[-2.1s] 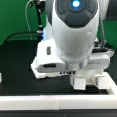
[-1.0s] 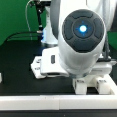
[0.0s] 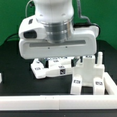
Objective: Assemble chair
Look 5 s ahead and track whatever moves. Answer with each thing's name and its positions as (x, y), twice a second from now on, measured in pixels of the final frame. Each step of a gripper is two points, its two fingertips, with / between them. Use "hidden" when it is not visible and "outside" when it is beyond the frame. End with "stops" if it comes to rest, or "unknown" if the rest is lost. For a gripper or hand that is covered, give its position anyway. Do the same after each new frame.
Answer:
white chair backrest: (57, 68) (57, 68) (57, 68) (57, 68) (57, 68) (57, 68) (57, 68) (57, 68) (57, 68) (57, 67) (59, 66)
white tagged cube nut: (41, 63) (41, 63) (41, 63) (41, 63) (41, 63) (41, 63) (41, 63) (41, 63) (41, 63) (41, 62) (42, 58)
gripper: (49, 67)/(71, 66) (49, 67)/(70, 66) (39, 59)/(60, 56) (39, 61)/(58, 54) (42, 62)/(54, 54) (50, 62)/(56, 54) (53, 63)/(53, 56) (61, 67)/(62, 60) (60, 69)/(62, 61) (64, 74)/(66, 65) (63, 72)/(65, 67)

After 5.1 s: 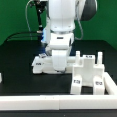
white chair backrest: (59, 65) (54, 62) (52, 41) (61, 35) (76, 34) (82, 36) (85, 39) (86, 41) (89, 45) (89, 49) (88, 52)
gripper: (64, 72)/(65, 68) (60, 70)/(61, 66) (50, 46)/(54, 44) (54, 37)/(62, 36) (62, 36)/(71, 35) (64, 36)/(73, 36) (69, 39)/(78, 39) (70, 41)/(79, 41) (73, 46)/(83, 46) (74, 47)/(84, 47) (72, 51)/(82, 51)

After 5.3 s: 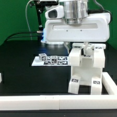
white chair seat with legs: (86, 73) (89, 75) (90, 75) stops
white chair backrest: (87, 54) (91, 57) (91, 62) stops
gripper: (73, 54)/(82, 54) (74, 56)/(84, 56) (68, 57)/(88, 57) (62, 44)/(82, 43) (61, 39)/(81, 38) (55, 40)/(74, 39) (56, 42)/(74, 41) (49, 47)/(66, 44) (48, 51)/(59, 45) (47, 53)/(52, 48) (47, 57)/(51, 52)

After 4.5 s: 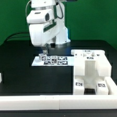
white tagged cube nut: (54, 60) (54, 60) (54, 60) (54, 60) (53, 61) (53, 62) (53, 62) (53, 62) (52, 62) (49, 61) (42, 61)
gripper: (47, 53)/(52, 48) (47, 57)/(51, 52) (51, 60)/(56, 55) (51, 62)/(56, 56) (52, 60)/(54, 58) (53, 59)/(53, 59) (52, 57)/(54, 55) (49, 64)/(56, 58) (46, 65)/(53, 60) (43, 62)/(47, 60) (39, 60)/(45, 59)

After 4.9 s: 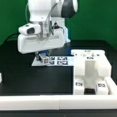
white tagged cube nut: (45, 60) (31, 63) (30, 63) (29, 63) (29, 63) (29, 63) (29, 63) (29, 63) (29, 63) (31, 62) (33, 60)
gripper: (40, 60)/(45, 59) (28, 62)/(34, 62) (27, 62)/(34, 63) (22, 61)/(36, 61) (26, 59)/(40, 58) (21, 60)/(36, 59) (22, 61)/(36, 60) (22, 62)/(37, 60) (22, 63)/(37, 62) (24, 62)/(38, 62) (25, 63)/(38, 63)

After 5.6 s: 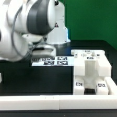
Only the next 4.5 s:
white tagged cube nut: (36, 58) (38, 52) (43, 45) (53, 38) (70, 37) (87, 35) (93, 38) (96, 43) (99, 48) (101, 52)
gripper: (33, 57)/(39, 56) (36, 50)/(43, 49) (43, 42)/(52, 41) (45, 40)/(54, 39) (79, 31)/(88, 30) (83, 34)/(92, 33) (86, 40)/(95, 39) (98, 46)/(106, 45) (99, 50)/(108, 49) (97, 53)/(106, 52)

